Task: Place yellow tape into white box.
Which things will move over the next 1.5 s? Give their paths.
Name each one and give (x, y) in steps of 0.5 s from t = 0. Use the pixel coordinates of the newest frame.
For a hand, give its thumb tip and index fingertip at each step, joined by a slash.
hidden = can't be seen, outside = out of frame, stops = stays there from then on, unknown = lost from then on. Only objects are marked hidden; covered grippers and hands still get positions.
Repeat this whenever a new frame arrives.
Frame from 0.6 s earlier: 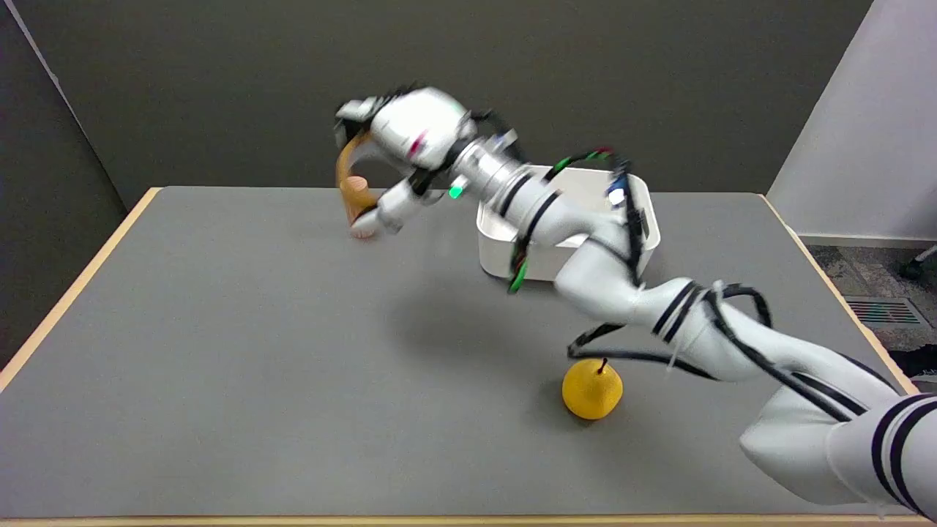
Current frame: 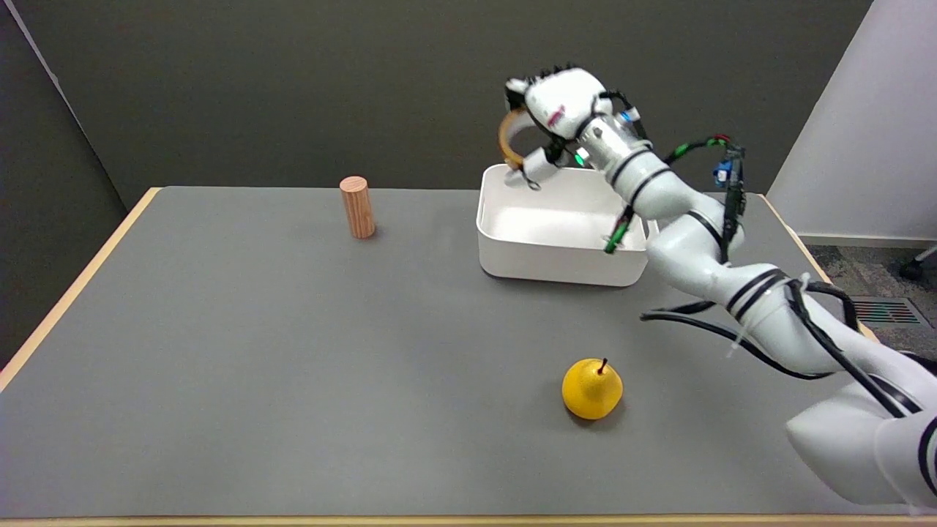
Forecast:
yellow tape roll: (524, 138) (568, 190) (573, 230) (564, 236)
white five-fingered robot hand: (508, 180)/(512, 102) (554, 215)/(553, 141) (570, 176)/(574, 97) (608, 113)/(625, 32)

